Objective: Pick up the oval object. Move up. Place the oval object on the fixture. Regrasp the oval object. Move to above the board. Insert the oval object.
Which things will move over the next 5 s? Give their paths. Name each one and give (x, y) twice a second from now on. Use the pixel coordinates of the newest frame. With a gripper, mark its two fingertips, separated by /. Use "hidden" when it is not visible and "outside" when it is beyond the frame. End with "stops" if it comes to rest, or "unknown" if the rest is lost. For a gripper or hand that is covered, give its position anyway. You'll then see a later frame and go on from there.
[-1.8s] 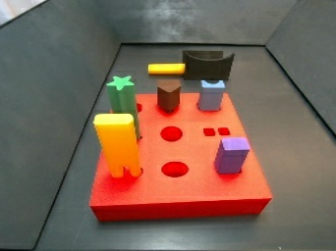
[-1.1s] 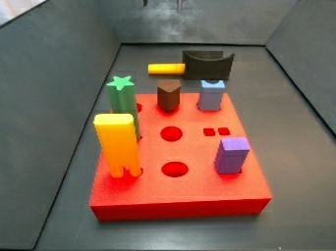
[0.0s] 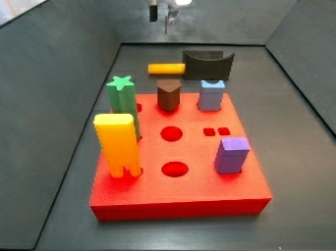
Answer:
yellow oval peg: (166, 69) (166, 69) (166, 69) (166, 69) (166, 69) (166, 69) (166, 69) (166, 68) (165, 68) (166, 57) (167, 40)
gripper: (170, 35)/(156, 24) (166, 42)/(160, 30) (165, 57)/(163, 44) (160, 65)/(166, 52) (163, 75)/(169, 61) (162, 79)/(168, 65) (160, 81)/(166, 67) (161, 76)/(163, 70) (161, 75)/(163, 69) (161, 66)/(164, 60) (162, 49)/(164, 44)

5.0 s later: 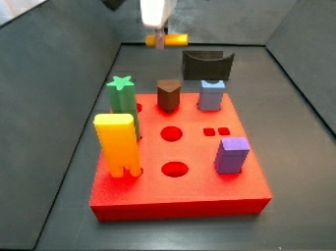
yellow oval peg: (167, 40) (167, 18) (166, 0) (170, 0) (188, 0) (207, 1) (214, 1) (211, 2) (209, 6) (208, 15) (207, 41)
gripper: (162, 49)/(164, 44) (161, 26)/(164, 22) (163, 6)/(165, 2) (185, 2)/outside (204, 0)/outside (221, 2)/(206, 2) (225, 6)/(208, 8) (223, 5)/(207, 8) (223, 7)/(206, 7) (218, 23)/(202, 22) (217, 49)/(203, 49)

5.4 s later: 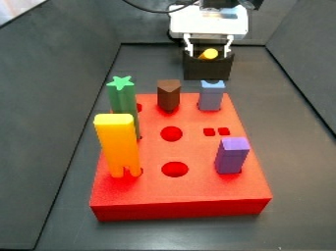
gripper: (222, 62)/(196, 62) (229, 45)/(197, 44) (234, 22)/(199, 21) (243, 2)/outside (241, 3)/outside (239, 3)/outside outside outside outside (228, 15)/(194, 14) (223, 38)/(191, 37)

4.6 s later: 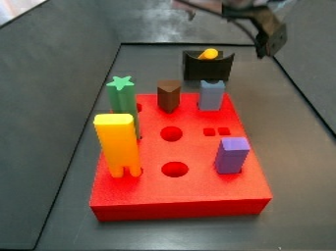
yellow oval peg: (206, 59) (206, 59) (206, 59) (219, 37) (232, 11) hidden hidden hidden (163, 0) (178, 15) (182, 56)
gripper: (227, 20)/(193, 18) (223, 43)/(191, 42) (216, 56)/(198, 56) (227, 40)/(212, 40) (242, 10)/(225, 8) outside outside outside outside outside (214, 60)/(177, 58)

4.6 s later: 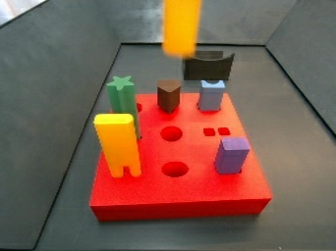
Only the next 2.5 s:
yellow oval peg: (182, 19) (182, 65) (183, 111) (182, 140) (179, 147) (175, 155)
gripper: outside (209, 76)/(173, 74) (204, 125)/(172, 122) (201, 135)/(171, 132) (192, 140)/(163, 137) (191, 150)/(163, 148)

